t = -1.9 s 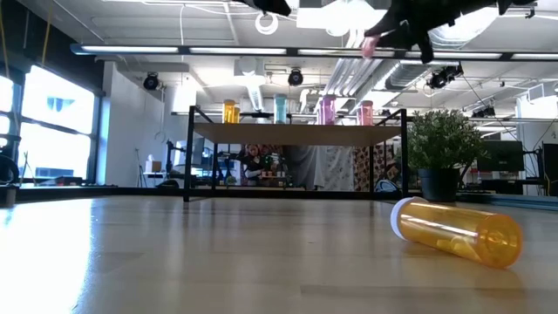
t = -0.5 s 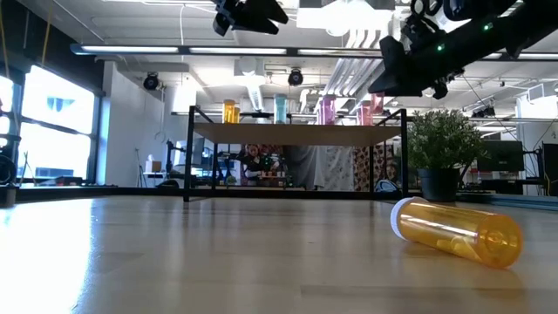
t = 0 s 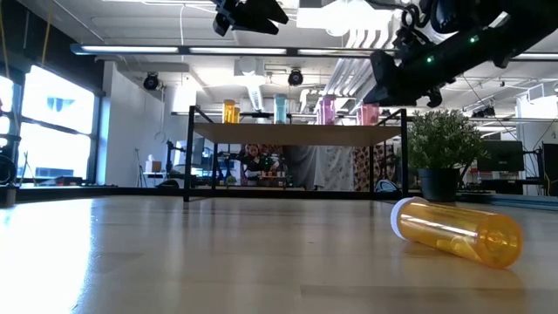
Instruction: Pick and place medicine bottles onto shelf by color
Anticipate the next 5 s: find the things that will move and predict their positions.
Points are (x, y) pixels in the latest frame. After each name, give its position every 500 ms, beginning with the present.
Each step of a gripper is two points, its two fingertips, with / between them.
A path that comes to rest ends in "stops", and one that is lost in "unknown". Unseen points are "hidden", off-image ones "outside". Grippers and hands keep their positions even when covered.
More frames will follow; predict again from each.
pink medicine bottle: (372, 113) (371, 114) (371, 114) (377, 108) (383, 102) (386, 98) (379, 103) (371, 107) (369, 112) stops
robot's right gripper: (365, 102)/(372, 104) (364, 107)/(370, 109) (365, 107)/(372, 110) (361, 99)/(368, 102) (384, 87)/(392, 89) (380, 87)/(388, 90) (377, 92)/(385, 95) (366, 94)/(373, 96) (362, 106)/(370, 108) stops

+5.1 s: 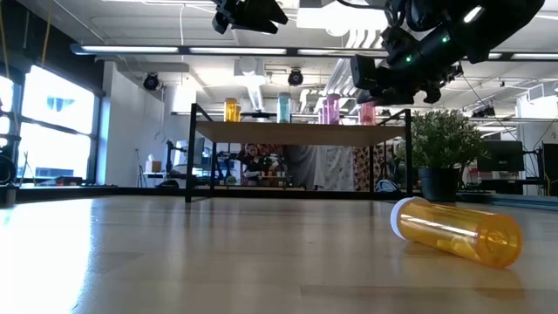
robot's left gripper: (277, 30)/(287, 22) (277, 31)/(286, 23) (277, 32)/(286, 24) (277, 32)/(286, 24) (277, 32)/(286, 24) (267, 36)/(276, 30) (265, 41)/(272, 31) (263, 46)/(270, 35) (261, 50)/(268, 39) stops
robot's right gripper: (359, 101)/(372, 104) (357, 104)/(370, 106) (359, 104)/(372, 105) (364, 105)/(377, 107) (364, 105)/(377, 107) (352, 64)/(364, 70) (350, 20)/(359, 28) (351, 38)/(356, 47) (352, 74)/(352, 78) (351, 90)/(351, 91) (355, 94)/(355, 94)

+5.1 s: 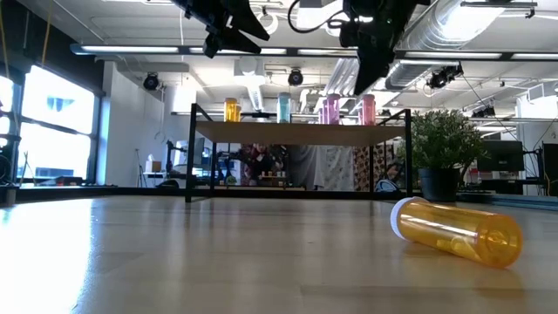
orange medicine bottle: (456, 232) (456, 232) (456, 232) (456, 232) (456, 232) (456, 232) (457, 231) (457, 231) (457, 230) (418, 208) (253, 109)
robot's left gripper: (261, 50)/(268, 39) (261, 50)/(268, 39) (259, 51)/(266, 40) (229, 40)/(233, 27) (219, 48)/(220, 31) (218, 43)/(218, 24) (216, 45)/(217, 26) (214, 48)/(215, 29) (214, 49)/(214, 30) (210, 48)/(208, 26) (196, 58)/(188, 34)
robot's right gripper: (356, 95)/(356, 95) (364, 99)/(364, 99) (356, 80)/(356, 80) (363, 48)/(363, 48) (393, 34)/(395, 37) outside/(429, 28) (462, 132)/(501, 161) (458, 200)/(498, 219) (470, 259)/(504, 271) (434, 236)/(450, 244) (240, 112)/(252, 122)

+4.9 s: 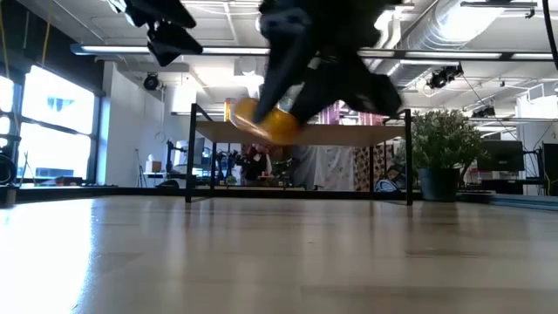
orange medicine bottle: (265, 121) (204, 60) (190, 38) (186, 33) (186, 35) (186, 36) (183, 43) (190, 52) (204, 58) (221, 76) (225, 94)
robot's left gripper: (203, 50)/(197, 27) (178, 59)/(159, 32) (183, 52)/(166, 21) (191, 38)/(174, 4) (190, 41)/(180, 18) (188, 38)/(181, 23) (188, 39)/(181, 23) (189, 56)/(184, 45) (203, 57)/(202, 50) (218, 72)/(220, 67) (222, 86)/(224, 82)
robot's right gripper: (265, 132)/(278, 142) (202, 66)/(210, 75) (191, 45)/(198, 53) (188, 43)/(194, 51) (187, 43)/(193, 52) (187, 43)/(193, 52) (184, 38)/(196, 56) (208, 40)/(223, 61) (258, 28)/(271, 41) (288, 38)/(299, 48) (307, 60)/(318, 66)

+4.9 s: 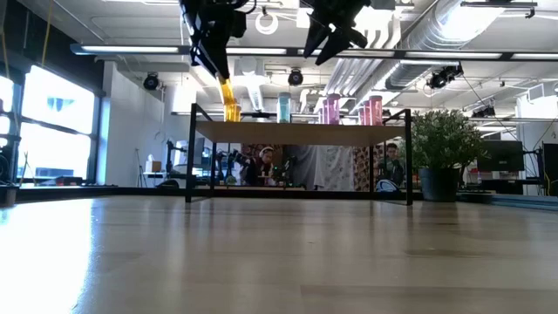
orange medicine bottle: (226, 92) (224, 104) stops
robot's left gripper: (223, 82)/(226, 78) (223, 96)/(225, 93) (223, 101)/(225, 98) (224, 101)/(227, 98) (226, 92)/(230, 88) (214, 57)/(218, 50) (210, 6)/outside (172, 25)/(163, 5) (137, 43)/(123, 24) (139, 58)/(126, 42) (139, 63)/(127, 48)
robot's right gripper: (305, 58)/(317, 65) (309, 62)/(320, 68) (310, 63)/(320, 68) (310, 63)/(320, 68) (311, 63)/(320, 68) (310, 63)/(321, 68) (298, 47)/(307, 57) (284, 14)/(292, 27) outside outside (417, 36)/(412, 55)

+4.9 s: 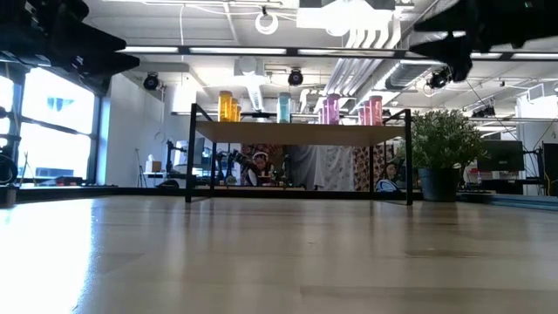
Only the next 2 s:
robot's right gripper: (413, 26)/(409, 45) (431, 57)/(423, 76) (436, 77)/(431, 95) stops

